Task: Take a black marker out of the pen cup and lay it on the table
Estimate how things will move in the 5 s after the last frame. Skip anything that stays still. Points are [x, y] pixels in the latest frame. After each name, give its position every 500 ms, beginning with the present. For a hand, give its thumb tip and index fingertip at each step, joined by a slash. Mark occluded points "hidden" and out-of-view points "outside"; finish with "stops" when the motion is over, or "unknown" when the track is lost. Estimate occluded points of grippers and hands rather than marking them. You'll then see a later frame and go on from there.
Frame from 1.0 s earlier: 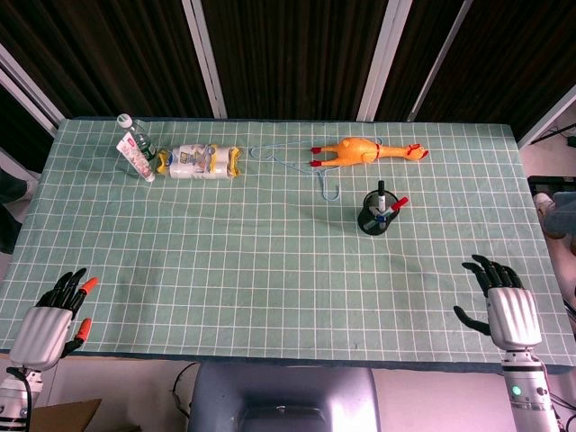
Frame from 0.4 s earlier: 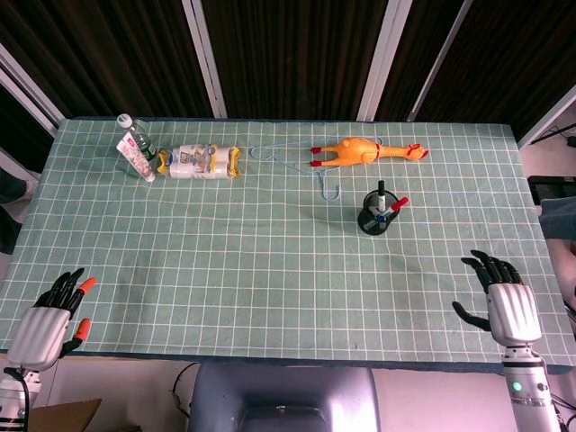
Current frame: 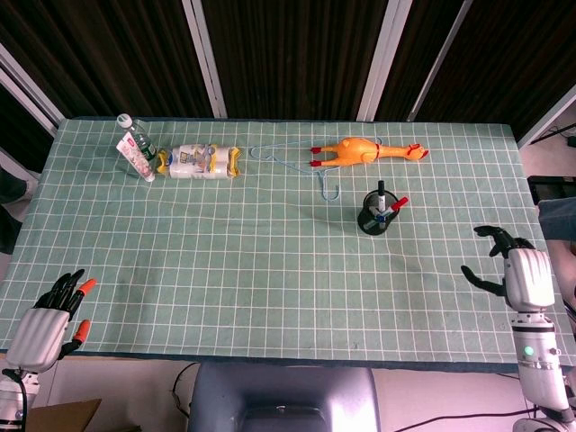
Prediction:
white marker with black cap: [382, 201] [382, 201] [382, 201] [382, 201] [382, 201] [382, 201] [382, 201] [381, 201] [381, 201] [375, 197] [359, 197]
right robot hand: [463, 267]/[474, 229] [445, 220]/[454, 197] [433, 196]/[443, 179] [405, 189]/[413, 176] [386, 187]/[395, 176] [380, 188]/[387, 179] [379, 189]/[383, 182] [379, 190]/[380, 184] [379, 190]/[380, 184] [371, 190]/[373, 183] [356, 191]/[357, 182]

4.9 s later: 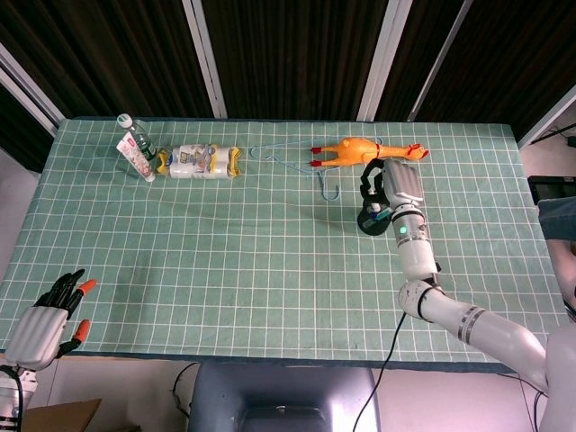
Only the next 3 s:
white marker with black cap: [366, 194] [329, 209] [319, 234] [316, 242] [316, 242] [310, 246] [309, 247]
right robot hand: [363, 187]/[364, 179] [328, 205]/[330, 196] [316, 234]/[315, 223] [309, 239]/[309, 229] [309, 242]/[306, 216] [336, 244]/[333, 214] [411, 280]/[415, 226]

